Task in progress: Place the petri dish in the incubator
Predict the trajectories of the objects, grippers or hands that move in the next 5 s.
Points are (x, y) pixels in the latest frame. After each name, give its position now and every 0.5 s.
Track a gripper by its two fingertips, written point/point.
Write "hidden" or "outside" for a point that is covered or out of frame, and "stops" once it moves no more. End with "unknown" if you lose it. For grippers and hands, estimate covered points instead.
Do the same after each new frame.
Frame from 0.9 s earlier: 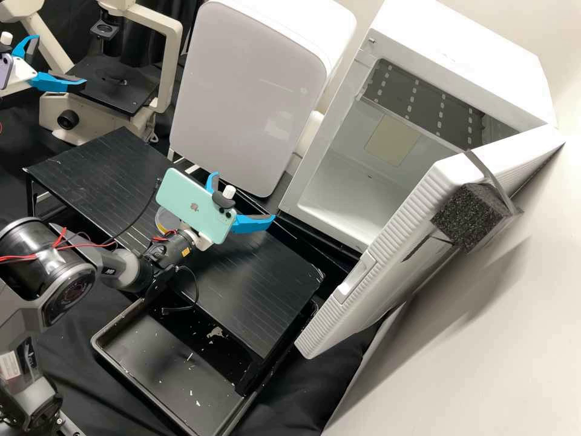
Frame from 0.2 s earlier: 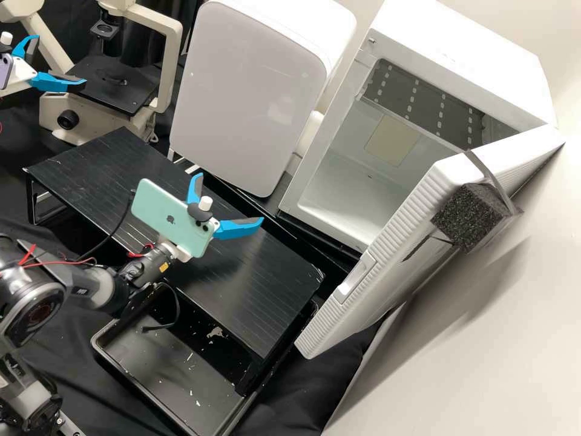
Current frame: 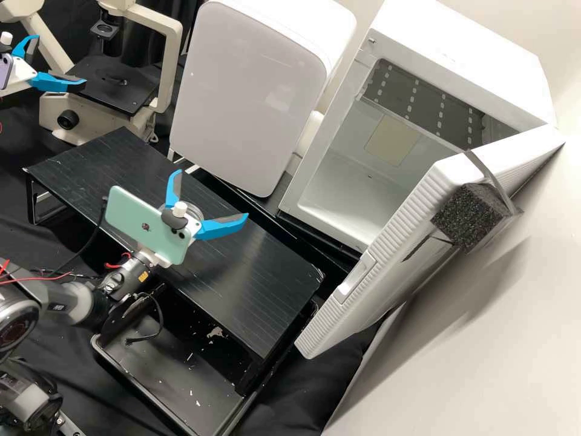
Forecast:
clear petri dish: (181, 220) (181, 220) (181, 220) (182, 220) (183, 221) (186, 221) (220, 225) (284, 227) (343, 224) (359, 217) (362, 216)
robot's right gripper: (248, 218)/(183, 174) (211, 223)/(141, 190) (217, 234)/(151, 199) (218, 233)/(167, 202) (218, 232)/(166, 202) (218, 232)/(167, 202) (243, 237)/(193, 202) (322, 258)/(282, 211) (369, 243)/(332, 196) (387, 236)/(352, 194) (392, 231)/(356, 190)

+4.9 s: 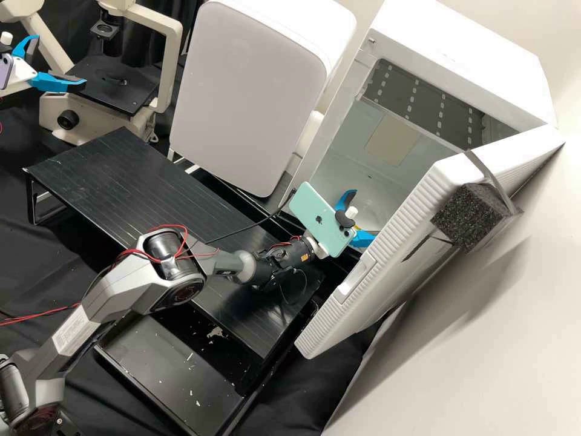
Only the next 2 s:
robot's right gripper: (393, 233)/(357, 191) (392, 235)/(347, 183) (388, 239)/(344, 188) (372, 249)/(325, 195) (339, 260)/(286, 199)

